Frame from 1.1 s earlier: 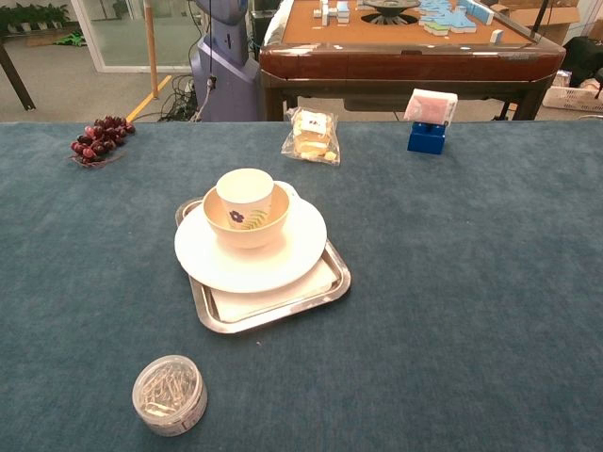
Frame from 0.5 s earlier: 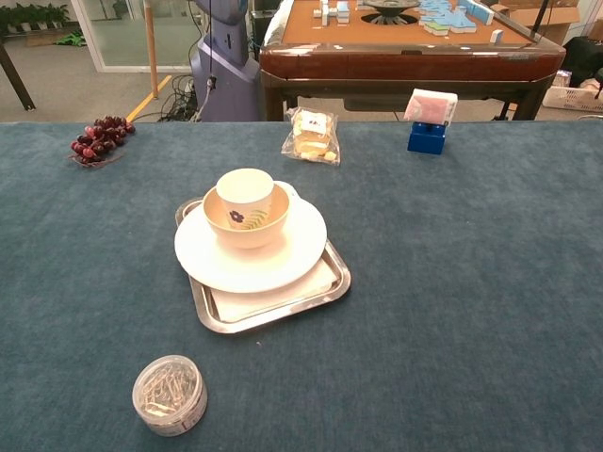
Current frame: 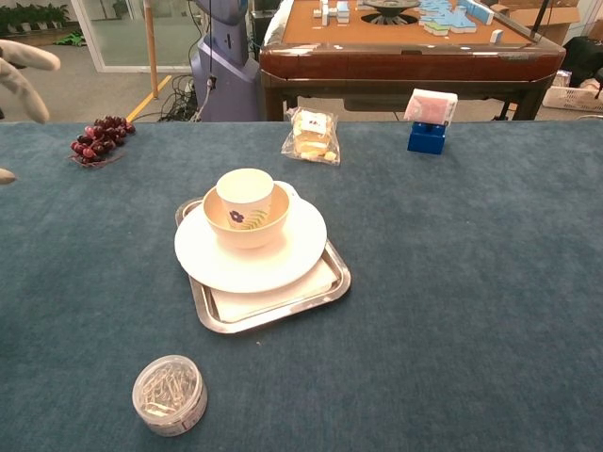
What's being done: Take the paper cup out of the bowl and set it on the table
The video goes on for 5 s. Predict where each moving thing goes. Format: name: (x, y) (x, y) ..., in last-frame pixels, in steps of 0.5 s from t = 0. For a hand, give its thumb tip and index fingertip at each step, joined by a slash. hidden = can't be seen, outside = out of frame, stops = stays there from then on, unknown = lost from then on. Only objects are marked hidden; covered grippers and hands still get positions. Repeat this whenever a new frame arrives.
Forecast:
white paper cup with flower print: (246, 203) (246, 203) (246, 203) (246, 203) (246, 203) (246, 203) (246, 203) (242, 203) (234, 200) (219, 176) (171, 149)
five-fingered robot hand: (13, 178)/(44, 120) (126, 189)/(147, 145) (187, 205)/(204, 166) (211, 209)/(224, 176) (219, 208)/(227, 179) (228, 209)/(231, 187) (233, 211)/(233, 196) (235, 214)/(230, 203) (235, 211)/(226, 201) (225, 187)/(215, 176) (181, 162)/(171, 150)

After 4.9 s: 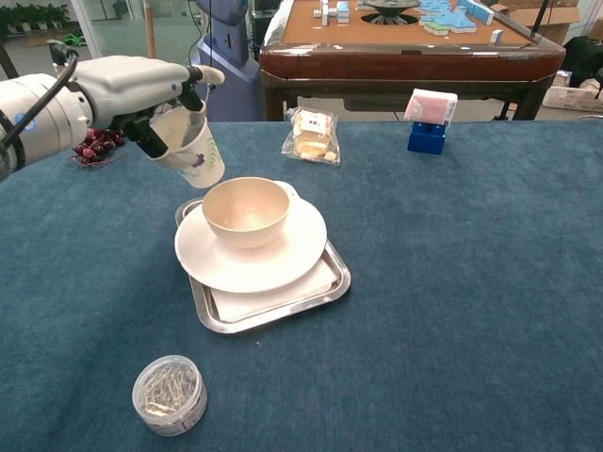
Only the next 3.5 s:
white paper cup with flower print: (187, 147) (111, 159) (66, 186) (59, 210) (58, 215) stops
five-fingered robot hand: (196, 159)/(187, 148) (120, 172)/(111, 161) (77, 197)/(67, 186) (67, 209)/(60, 199) (58, 207)/(65, 192) (30, 190)/(45, 172) outside outside

